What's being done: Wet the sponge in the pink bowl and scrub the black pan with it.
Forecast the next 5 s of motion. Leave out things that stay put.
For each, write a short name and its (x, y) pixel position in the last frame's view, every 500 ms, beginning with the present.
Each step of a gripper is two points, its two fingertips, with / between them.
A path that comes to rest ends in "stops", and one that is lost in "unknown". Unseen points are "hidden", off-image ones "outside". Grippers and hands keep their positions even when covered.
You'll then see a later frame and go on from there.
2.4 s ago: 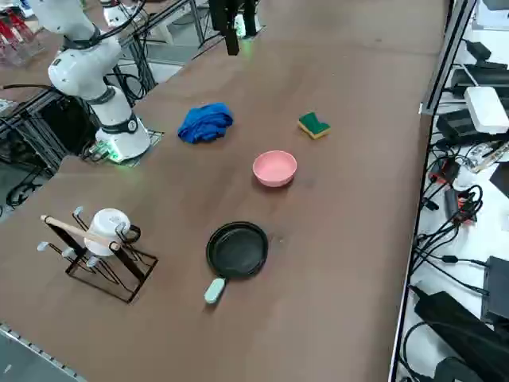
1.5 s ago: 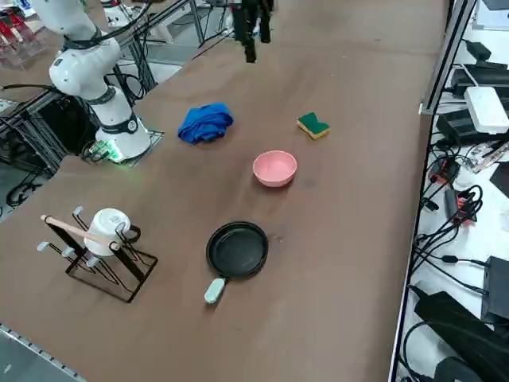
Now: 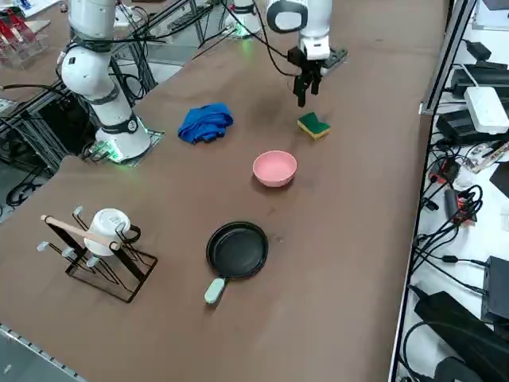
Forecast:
green and yellow sponge: (313, 126) (313, 126) (313, 126) (313, 126) (313, 127) (313, 127) (303, 132) (293, 137) (285, 144) (278, 155) (276, 161)
gripper: (301, 106)/(316, 94) (303, 119)/(317, 107) (305, 128)/(320, 116) (306, 132)/(321, 120) (307, 133)/(319, 124) (312, 131)/(315, 128) (308, 129)/(310, 128) (297, 131)/(299, 129) (286, 146)/(286, 145) (279, 157)/(280, 156) (274, 165)/(275, 164)

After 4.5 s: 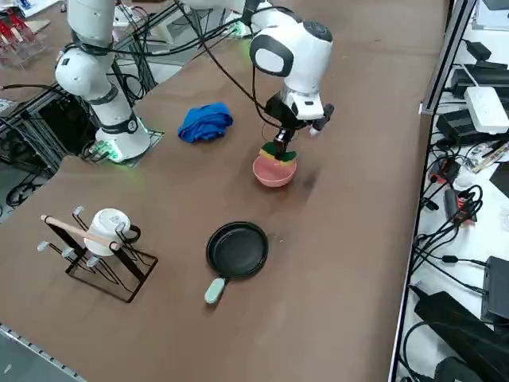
green and yellow sponge: (278, 155) (276, 161) (274, 166) (273, 172) (258, 185) (244, 198) (235, 217) (231, 243) (238, 247) (249, 245) (238, 245)
gripper: (279, 157)/(280, 156) (274, 165)/(275, 164) (272, 174)/(273, 173) (273, 179)/(273, 177) (268, 161)/(269, 160) (247, 179)/(248, 177) (234, 230)/(235, 229) (233, 247)/(233, 245) (229, 265)/(230, 263) (253, 250)/(254, 248) (245, 237)/(245, 235)

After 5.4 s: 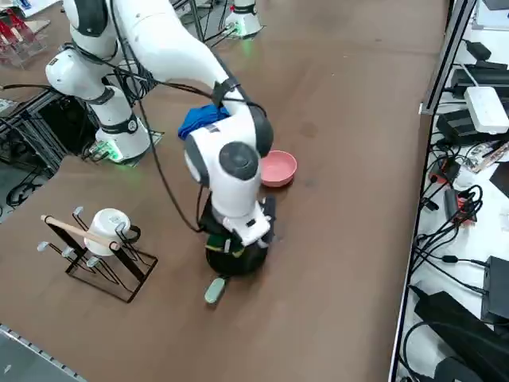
green and yellow sponge: (225, 245) (233, 250) (241, 255) (244, 249) (238, 239) (220, 249) (232, 250) (245, 251) (254, 237) (259, 209) (280, 157)
gripper: (227, 246)/(228, 244) (220, 264)/(220, 262) (240, 268)/(241, 266) (254, 252)/(254, 250) (242, 237)/(242, 234) (223, 250)/(223, 248) (223, 267)/(223, 264) (241, 266)/(241, 264) (255, 246)/(255, 244) (258, 217)/(258, 215) (285, 158)/(285, 157)

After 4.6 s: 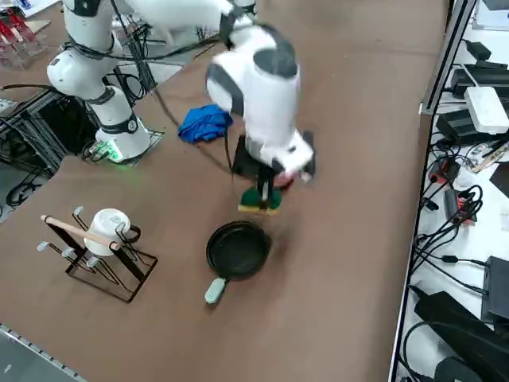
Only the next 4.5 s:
green and yellow sponge: (260, 201) (287, 143) (301, 111) (306, 105) (306, 113) (305, 122) stops
gripper: (263, 203)/(263, 201) (291, 145)/(291, 143) (305, 105)/(305, 104) (310, 111)/(310, 110) (308, 123)/(308, 121) (307, 126)/(308, 120) (311, 122)/(313, 107) (311, 94)/(314, 76) (293, 75)/(297, 55) (275, 59)/(281, 39)

